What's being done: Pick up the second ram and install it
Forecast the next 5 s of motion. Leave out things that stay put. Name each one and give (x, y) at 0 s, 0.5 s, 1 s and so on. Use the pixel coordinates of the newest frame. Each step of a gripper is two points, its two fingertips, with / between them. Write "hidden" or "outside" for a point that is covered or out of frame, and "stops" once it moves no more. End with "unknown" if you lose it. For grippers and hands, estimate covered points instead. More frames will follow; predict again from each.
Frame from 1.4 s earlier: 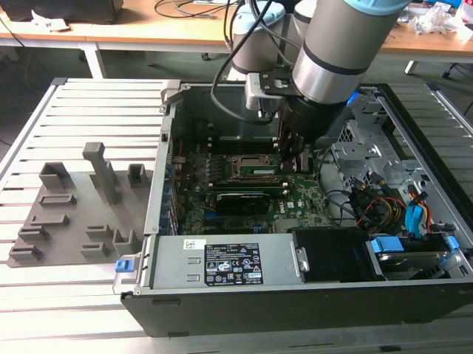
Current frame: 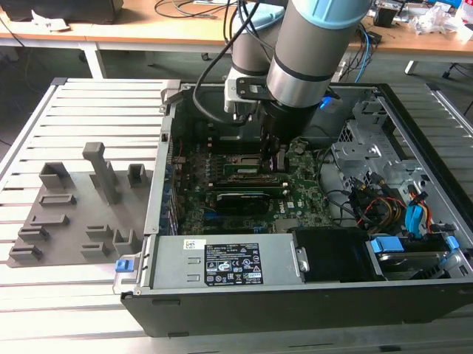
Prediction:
green RAM stick: (259, 169) (257, 171) (256, 172) (255, 174) (253, 176) (251, 178) stops
robot gripper: (268, 171)/(276, 169) (266, 173)/(275, 171) (264, 175)/(273, 172) (263, 176)/(271, 174) (260, 178)/(269, 176) (257, 180)/(266, 178) (255, 182)/(264, 180) stops

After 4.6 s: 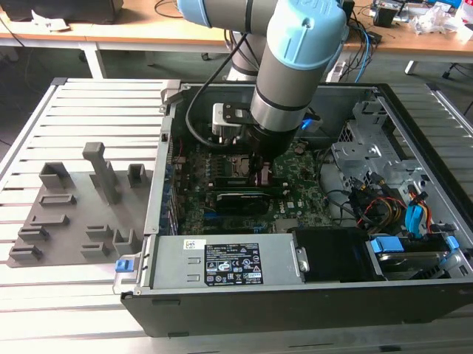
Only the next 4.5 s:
robot gripper: (253, 184)/(262, 181) (253, 183)/(262, 180) (253, 183)/(262, 180) (253, 183)/(262, 181) (253, 184)/(262, 182) (253, 184)/(262, 182) (253, 182)/(263, 180) (254, 177)/(266, 174) (254, 172)/(268, 168) (255, 167)/(270, 164)

